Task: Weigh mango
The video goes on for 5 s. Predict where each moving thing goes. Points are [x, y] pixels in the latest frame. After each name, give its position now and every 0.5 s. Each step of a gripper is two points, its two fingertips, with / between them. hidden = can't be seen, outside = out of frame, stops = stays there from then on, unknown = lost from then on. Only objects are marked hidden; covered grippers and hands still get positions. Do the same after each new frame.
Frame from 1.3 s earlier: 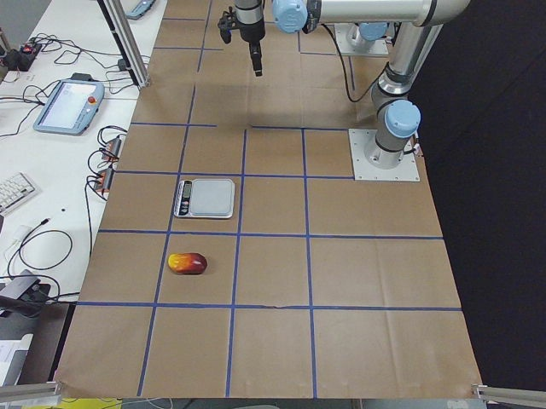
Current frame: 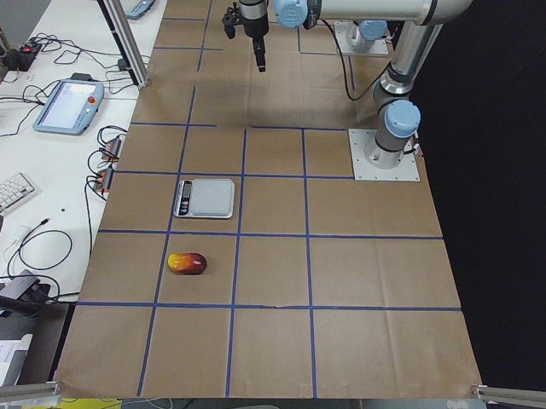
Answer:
red-yellow mango: [187, 263] [187, 263] [187, 263] [187, 263] [187, 262] [191, 245] [198, 213] [202, 197] [202, 195] stops
black robot gripper: [262, 72]/[262, 66] [236, 127]/[236, 120] [204, 189]/[205, 178] [183, 236]/[185, 222] [179, 264]/[182, 245] [181, 261]/[184, 240] [188, 227]/[191, 209] [192, 199]/[193, 183] [195, 174]/[193, 162] [197, 149]/[192, 142] [208, 127]/[204, 121]

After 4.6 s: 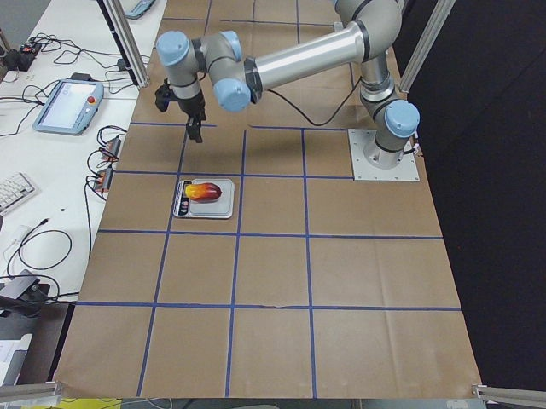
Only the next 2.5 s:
black robot gripper: [198, 142]/[192, 136] [212, 121]/[208, 115] [227, 100]/[224, 94] [241, 79]/[240, 73] [244, 78]/[244, 72] [247, 80]/[247, 74]

